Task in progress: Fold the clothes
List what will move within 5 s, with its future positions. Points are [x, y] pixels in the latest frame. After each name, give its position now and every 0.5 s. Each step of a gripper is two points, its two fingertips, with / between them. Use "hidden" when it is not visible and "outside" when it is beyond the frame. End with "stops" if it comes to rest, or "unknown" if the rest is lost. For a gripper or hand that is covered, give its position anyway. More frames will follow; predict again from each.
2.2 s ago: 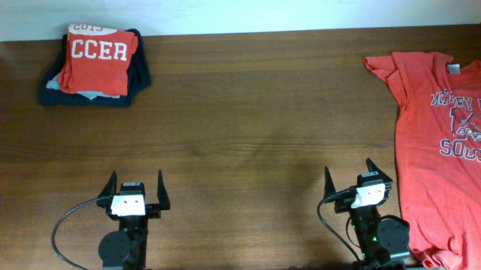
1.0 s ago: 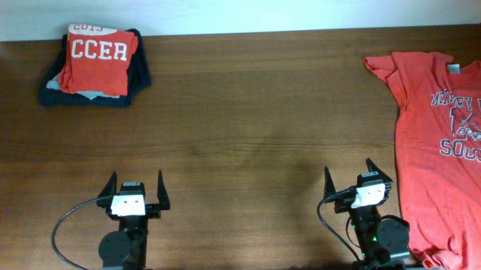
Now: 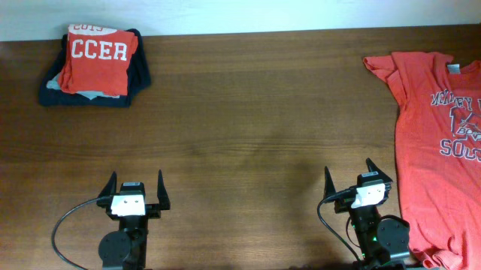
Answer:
robot's right gripper: [327, 167]/[367, 160] [327, 167]/[367, 160] [328, 167]/[367, 160] [329, 167]/[368, 160] [346, 166]/[391, 161] [362, 112]/[414, 109] [396, 49]/[437, 55] [393, 68]/[412, 73] [387, 75]/[404, 79] [380, 76]/[396, 77] [381, 73]/[397, 74]

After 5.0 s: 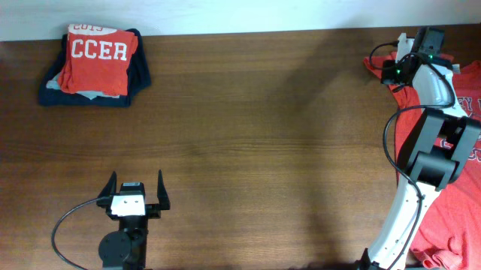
red soccer T-shirt: [445, 154] [445, 154] [444, 153] [442, 153] [437, 151] [413, 146] [374, 145] [361, 144] stops
robot's right gripper: [381, 73]/[397, 74] [382, 79]/[392, 80] [387, 80]/[388, 80] [370, 85]/[371, 85] [349, 97]/[349, 97] [296, 104]/[298, 104] [238, 128]/[241, 127] [200, 160]/[204, 156] [222, 129]/[225, 128] [233, 134]/[233, 134] [236, 132]/[236, 132]

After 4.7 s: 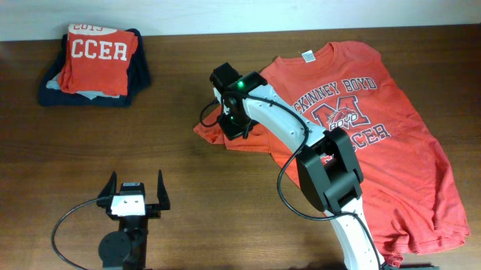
red soccer T-shirt: [358, 144] [358, 144] [358, 144] [358, 144] [357, 145] [352, 148] [348, 150] stops
robot's right gripper: [236, 132]/[236, 132] [237, 133]/[237, 132] [233, 134]/[233, 134] [235, 139]/[235, 139] [236, 155]/[236, 155] [225, 176]/[225, 176] [222, 184]/[222, 184] [234, 151]/[237, 150] [294, 119]/[299, 120] [366, 115]/[379, 120] [403, 118]/[433, 139]

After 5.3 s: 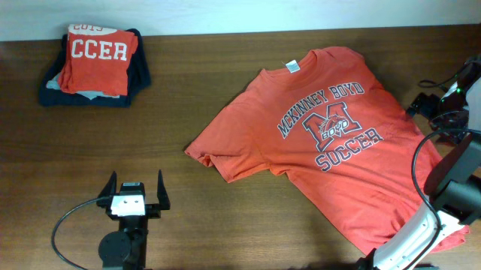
red soccer T-shirt: [348, 150] [348, 150] [348, 150] [348, 150] [348, 150] [348, 150] [348, 150] [348, 150] [345, 149] [316, 145] [290, 146]
robot's left gripper: [115, 174]/[157, 171] [107, 168]/[151, 164] [126, 140]/[172, 152] [193, 29]/[227, 54] [233, 58]/[256, 81] [236, 70]/[254, 88] [234, 75]/[250, 92] [241, 90]/[245, 94] [238, 92]/[238, 92] [215, 90]/[215, 90] [185, 106]/[185, 106]

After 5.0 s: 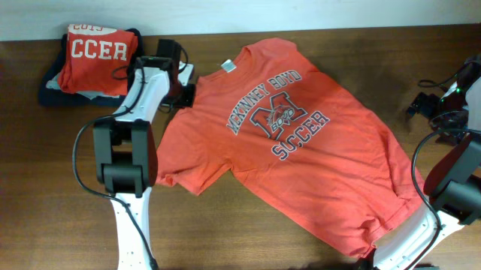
red soccer T-shirt: [290, 146] [283, 147] [278, 148] [278, 148] [278, 148] [278, 148] [278, 148] [278, 148] [278, 148] [284, 147] [294, 145]
robot's left gripper: [185, 106]/[185, 106] [165, 128]/[169, 128] [159, 135]/[166, 134] [134, 109]/[168, 105] [135, 100]/[168, 96] stops
robot's right gripper: [407, 119]/[437, 140] [407, 119]/[437, 140] [407, 119]/[437, 140] [407, 119]/[437, 140] [407, 119]/[437, 140] [404, 126]/[433, 149] [421, 158]/[438, 176] [409, 168]/[424, 186] [411, 171]/[412, 171] [430, 147]/[430, 147] [454, 116]/[455, 116]

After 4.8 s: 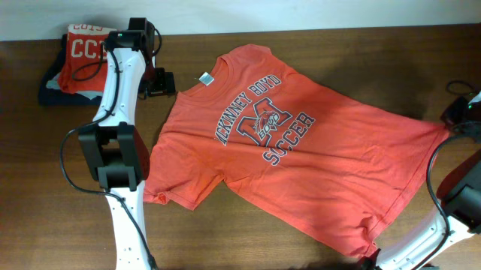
red soccer T-shirt: [288, 146] [302, 143] [312, 137] [317, 137] stops
robot's right gripper: [446, 127]/[446, 127] [461, 104]/[462, 104] [458, 74]/[458, 74] [450, 62]/outside [457, 63]/outside [448, 89]/outside [445, 116]/outside [414, 181]/[442, 215] [415, 209]/[430, 242] [409, 218]/[420, 241] [410, 224]/[416, 237]

